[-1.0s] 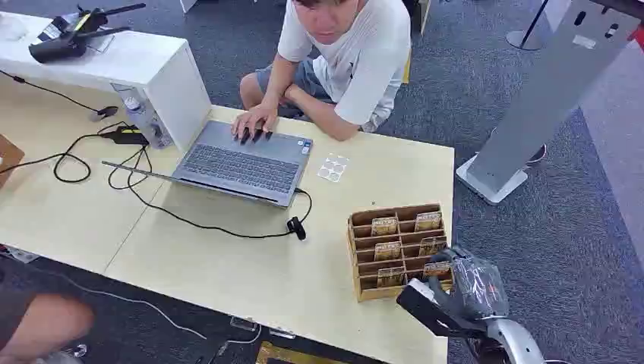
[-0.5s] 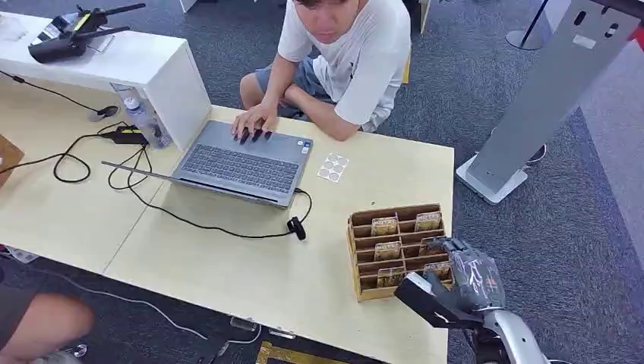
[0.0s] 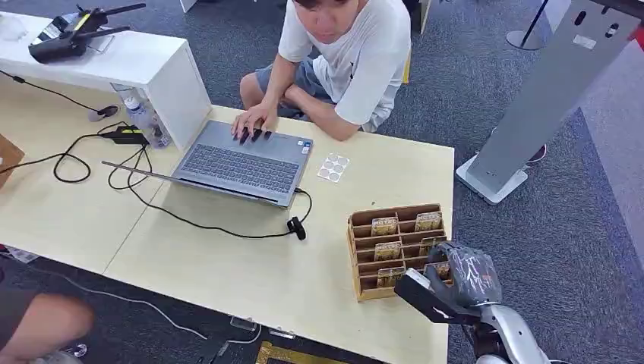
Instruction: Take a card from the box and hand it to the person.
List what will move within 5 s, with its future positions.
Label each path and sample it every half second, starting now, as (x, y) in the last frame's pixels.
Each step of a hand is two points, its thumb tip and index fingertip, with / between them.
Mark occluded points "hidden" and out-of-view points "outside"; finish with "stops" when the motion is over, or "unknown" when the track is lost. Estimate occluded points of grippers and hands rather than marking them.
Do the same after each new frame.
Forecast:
yellow patterned card: (438, 272) (438, 272) (438, 272) (438, 272) (439, 272) (443, 273) (438, 263) (433, 211) (409, 181) (363, 170) (350, 173)
five-fingered robot hand: (430, 268)/(430, 255) (429, 269)/(428, 261) (429, 271)/(428, 261) (429, 272)/(429, 260) (434, 272)/(433, 262) (444, 273)/(443, 265) (437, 263)/(436, 256) (430, 213)/(430, 206) (407, 184)/(408, 177) (371, 219)/(389, 186) (388, 257)/(418, 223)
human hand (person's right) on the left: (265, 133)/(251, 137) (265, 133)/(251, 136) (265, 133)/(251, 136) (264, 132)/(251, 136) (263, 131)/(250, 135) (263, 131)/(250, 134) (277, 120)/(269, 128) (337, 128)/(341, 146) (371, 135)/(386, 169) (354, 154)/(355, 168) (305, 141)/(301, 147)
human hand (person's left) on the right: (279, 88)/(273, 98) (279, 88)/(273, 98) (279, 88)/(273, 98) (279, 88)/(273, 98) (279, 88)/(273, 98) (279, 88)/(273, 98) (277, 86)/(270, 96) (273, 84)/(264, 94) (269, 84)/(260, 94) (268, 84)/(259, 95) (272, 87)/(265, 96)

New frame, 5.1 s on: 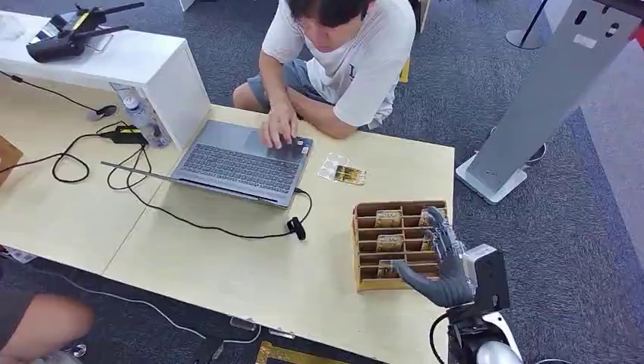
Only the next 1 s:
five-fingered robot hand: (394, 263)/(426, 232) (424, 285)/(458, 254) (425, 284)/(460, 252)
human hand (person's right) on the left: (294, 136)/(290, 143) (275, 134)/(265, 144) (270, 134)/(258, 144)

